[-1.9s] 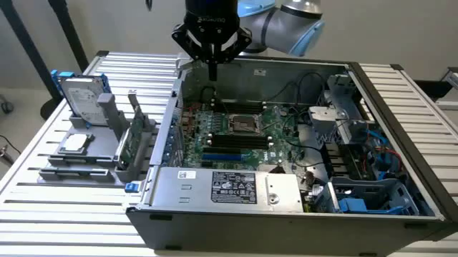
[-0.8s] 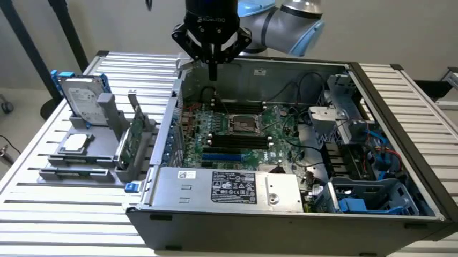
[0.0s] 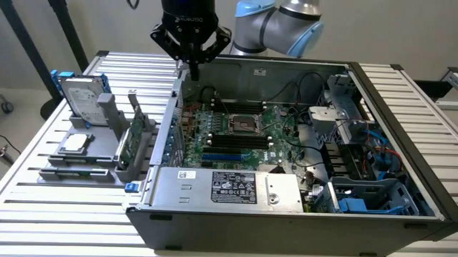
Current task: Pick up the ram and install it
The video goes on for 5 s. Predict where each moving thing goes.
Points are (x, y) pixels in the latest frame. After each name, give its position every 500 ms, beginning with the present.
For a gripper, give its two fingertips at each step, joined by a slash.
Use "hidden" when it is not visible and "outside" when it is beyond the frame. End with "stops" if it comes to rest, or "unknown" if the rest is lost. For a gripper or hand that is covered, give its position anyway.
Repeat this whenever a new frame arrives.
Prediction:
gripper: (197, 78)/(197, 78) (185, 78)/(185, 78) (173, 78)/(172, 78) (161, 79)/(160, 79) (149, 81)/(148, 81) (137, 84)/(136, 84) (125, 86)/(125, 86) (114, 89)/(113, 88) (102, 91)/(102, 91) (92, 93)/(91, 93) (84, 95)/(83, 95)

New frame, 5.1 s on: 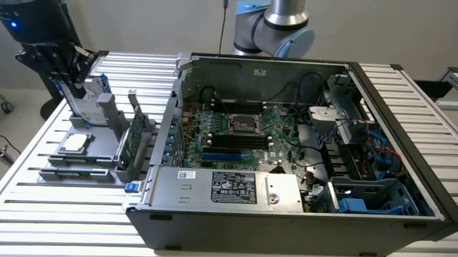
gripper: (82, 96)/(82, 96) (77, 99)/(76, 99) (72, 104)/(71, 104) (67, 110)/(66, 110) (62, 117)/(62, 116) (58, 121)/(58, 121) (56, 124)/(55, 124) stops

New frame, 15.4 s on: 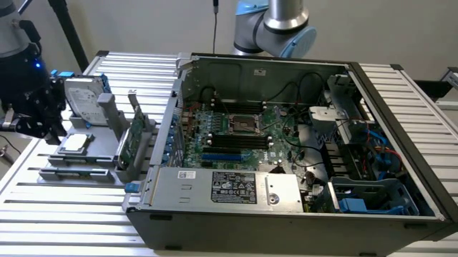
gripper: (60, 137)/(56, 142) (64, 135)/(55, 148) (65, 137)/(56, 149) (65, 137)/(56, 149) (65, 137)/(56, 150) (65, 139)/(56, 152) (67, 143)/(58, 155) (69, 146)/(61, 159) (71, 149)/(63, 161) (73, 151)/(65, 164) (74, 154)/(67, 167)

